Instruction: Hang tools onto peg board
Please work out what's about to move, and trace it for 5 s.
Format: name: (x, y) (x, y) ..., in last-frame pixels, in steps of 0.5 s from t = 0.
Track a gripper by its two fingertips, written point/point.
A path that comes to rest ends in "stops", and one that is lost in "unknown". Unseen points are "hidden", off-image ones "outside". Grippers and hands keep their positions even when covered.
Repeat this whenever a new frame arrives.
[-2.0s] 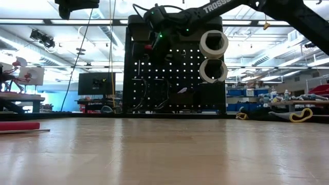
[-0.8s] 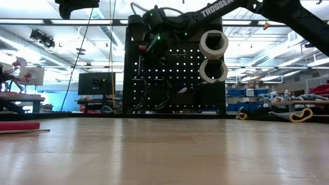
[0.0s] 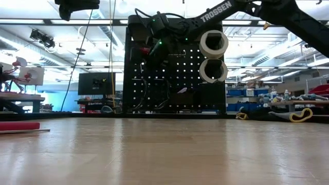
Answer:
red T-handle hex key: (12, 126) (12, 126) (12, 126) (12, 126) (12, 126) (12, 126) (13, 126) (16, 125) (17, 124) stops
large red T-handle hex key: (6, 132) (6, 132) (6, 132) (6, 132) (6, 132) (6, 132) (7, 132) (10, 131) (12, 130) (13, 130) (15, 129)
robot's left gripper: (99, 7)/(100, 3) (99, 10)/(100, 6) (95, 19)/(95, 15) (96, 21)/(95, 17) (98, 7)/(96, 2) outside (78, 14)/(72, 7) (84, 35)/(79, 31) (76, 45)/(71, 41) (83, 38)/(79, 33) (65, 47)/(60, 41)
robot's right gripper: (147, 68)/(148, 68) (145, 68)/(149, 69) (137, 56)/(144, 56) (82, 47)/(90, 50) (74, 69)/(84, 72) (1, 97)/(20, 98) (8, 117)/(26, 116) (20, 116)/(35, 115) (28, 112)/(39, 112) (22, 102)/(32, 103) (10, 116)/(21, 116)

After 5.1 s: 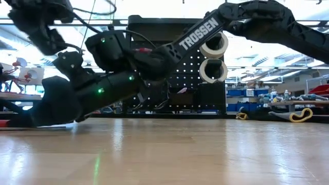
red T-handle hex key: (20, 124) (19, 123) (19, 122) (35, 122) (40, 124) (40, 124) (49, 124) (76, 111) (107, 76) (126, 59) (141, 44)
robot's left gripper: (55, 53)/(49, 47) (3, 84)/outside outside (17, 104)/(10, 101) (60, 99)/(50, 98) (61, 118)/(51, 121) (62, 129)/(52, 131) (72, 127)/(71, 128) (101, 82)/(101, 82) (123, 38)/(123, 38) (140, 49)/(140, 49)
robot's right gripper: (11, 117)/(22, 118) (15, 118)/(22, 117) (18, 113)/(24, 113) (51, 106)/(53, 107) (115, 54)/(114, 56) (122, 37)/(120, 38) (123, 37)/(122, 39) (133, 37)/(131, 38) (161, 34)/(159, 33) (155, 30)/(156, 30) (153, 41)/(160, 45)

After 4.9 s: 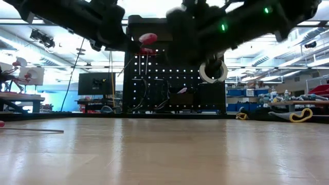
red T-handle hex key: (141, 46) (142, 37) (144, 32) (148, 28) (153, 22) (152, 23) (150, 22) (151, 22) (145, 9) (141, 2) (141, 1)
robot's left gripper: (139, 50)/(139, 50) (141, 38)/(141, 38) (144, 37)/(144, 37) (145, 37)/(145, 37) (135, 15)/(135, 8) (142, 16)/(138, 7) (144, 9)/outside (144, 9)/(144, 6) outside outside outside
robot's right gripper: (154, 59)/(160, 61) (150, 23)/(160, 31) (144, 21)/(151, 30) (145, 21)/(148, 24) (156, 9)/(157, 13) (146, 8)/(147, 13) (145, 2)/(145, 7) outside/(145, 7) (145, 1)/(147, 10) (136, 18)/(143, 25) (142, 28)/(148, 31)

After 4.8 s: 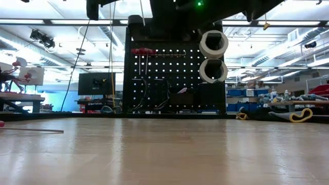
red T-handle hex key: (140, 1) (141, 1) (131, 2) (142, 34) (152, 48) (156, 53) (156, 56) stops
robot's left gripper: outside outside (125, 0)/outside outside (104, 1)/outside (104, 1)/outside (104, 1)/outside (104, 2)/outside (103, 6)/(104, 1) (102, 11)/(103, 5) (98, 16)/(99, 10)
robot's right gripper: (141, 28)/(149, 32) (141, 27)/(142, 28) (137, 28)/(137, 29) (140, 45)/(140, 45) (146, 59)/(146, 59) (152, 62)/(152, 62) (152, 64)/(153, 64) (152, 63)/(153, 65) (148, 61)/(153, 65) (152, 68)/(158, 71) (149, 54)/(157, 57)

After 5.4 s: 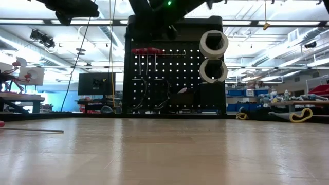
large red T-handle hex key: (14, 128) (14, 128) (14, 128) (14, 128) (17, 128) (33, 115) (71, 84) (108, 53) (99, 44) (93, 36) (84, 31)
robot's left gripper: (99, 14)/(98, 8) (107, 3)/outside outside outside (57, 2)/outside outside (66, 11)/(52, 3) (69, 26)/(56, 20) (95, 52)/(83, 56) (102, 45)/(96, 43) (96, 45)/(93, 44)
robot's right gripper: (128, 34)/(135, 37) (88, 31)/(99, 39) outside/(2, 84) outside/(14, 102) (16, 124)/(27, 123) (30, 125)/(31, 125) (74, 74)/(74, 75) (126, 36)/(126, 36) (118, 21)/(119, 22) (111, 13)/(112, 13) outside

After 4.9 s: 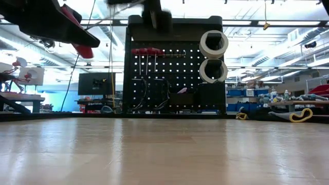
large red T-handle hex key: (86, 29) (75, 36) (68, 52) (67, 57) (67, 58) (65, 58) (62, 63) (116, 35) (144, 45) (144, 46) (145, 51)
robot's left gripper: (98, 45)/(96, 44) (82, 52)/(80, 47) (78, 61)/(76, 56) (73, 76)/(72, 71) (74, 75)/(72, 71) (73, 75)/(72, 70) (82, 45)/(75, 34) outside outside outside outside
robot's right gripper: outside outside (118, 30)/(119, 21) (127, 56)/(125, 45) (138, 60)/(136, 52) (135, 59)/(135, 58) (134, 58)/(134, 57) (163, 42)/(163, 42) (164, 59)/(164, 59) (148, 50)/(148, 50) (147, 58)/(148, 58)

